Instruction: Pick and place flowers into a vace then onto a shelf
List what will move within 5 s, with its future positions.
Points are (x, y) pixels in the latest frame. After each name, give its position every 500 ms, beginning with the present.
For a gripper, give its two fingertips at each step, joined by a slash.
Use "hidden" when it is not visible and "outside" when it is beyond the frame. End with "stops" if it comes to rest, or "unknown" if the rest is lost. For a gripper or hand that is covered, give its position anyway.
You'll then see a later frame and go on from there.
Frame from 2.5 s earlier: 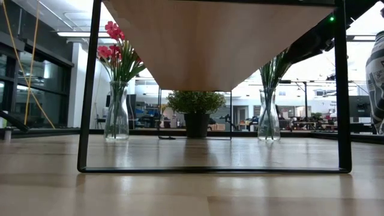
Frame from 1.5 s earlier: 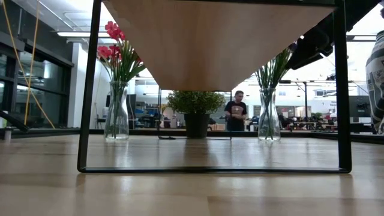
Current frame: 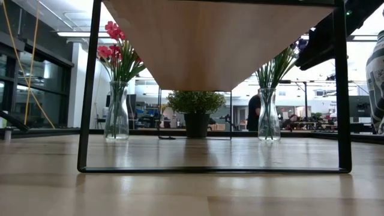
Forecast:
robot's right gripper: (295, 65)/(298, 70) (326, 77)/(326, 84) (334, 55)/(332, 70) (373, 5)/(370, 26) outside outside outside outside (360, 9)/(363, 27) (345, 34)/(349, 48) (335, 48)/(336, 62)

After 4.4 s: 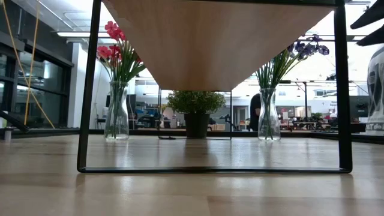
robot's right gripper: (348, 30)/(353, 45) (337, 48)/(338, 62) (328, 31)/(326, 46) outside outside outside outside outside outside (355, 5)/(343, 27) (325, 45)/(320, 60)

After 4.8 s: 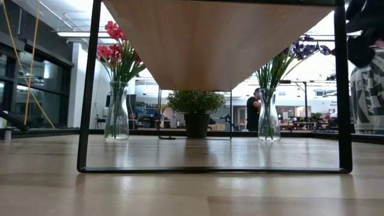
robot's right gripper: (337, 33)/(328, 52) (314, 58)/(316, 73) (292, 74)/(293, 88) (287, 76)/(291, 88) (286, 73)/(289, 85) (277, 84)/(281, 91) (270, 94)/(276, 99) (270, 96)/(276, 100) (267, 90)/(275, 95) (265, 84)/(271, 91) (267, 91)/(277, 96)

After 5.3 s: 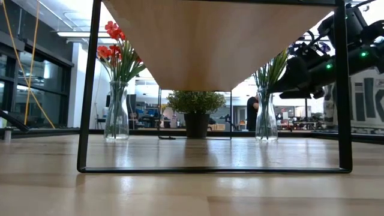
purple flower with long green stem: (289, 85) (282, 85) (271, 85) (266, 86) (264, 86) (263, 86) (263, 86) (263, 86) (260, 85) stops
clear glass vase: (266, 115) (263, 115) (253, 115) (247, 115) stops
robot's right gripper: (267, 90)/(277, 96) (253, 95)/(264, 98) (252, 106)/(263, 107) (250, 105)/(261, 108) (248, 103)/(259, 107) (244, 95)/(255, 98) (242, 91)/(254, 94) (238, 95)/(250, 99) (229, 96)/(241, 99) (233, 100)/(239, 101) (233, 101)/(240, 102)

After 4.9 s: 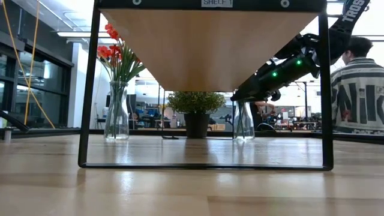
purple flower with long green stem: (257, 86) (263, 85) (264, 85) (274, 78) (276, 50) (279, 23) hidden hidden hidden hidden hidden
clear glass vase: (243, 116) (250, 115) (250, 115) (264, 109) (269, 79) (274, 50) hidden hidden hidden hidden hidden
robot's right gripper: (233, 100)/(240, 102) (239, 99)/(245, 100) (242, 101)/(247, 102) (253, 93)/(258, 94) (261, 70)/(266, 73) (265, 31)/(269, 36) outside/(263, 7) outside outside outside outside

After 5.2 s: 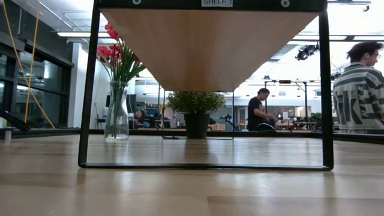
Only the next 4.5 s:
robot's left gripper: outside outside outside outside outside outside outside (55, 44)/(62, 43) (55, 74)/(63, 75) (66, 68)/(76, 69)

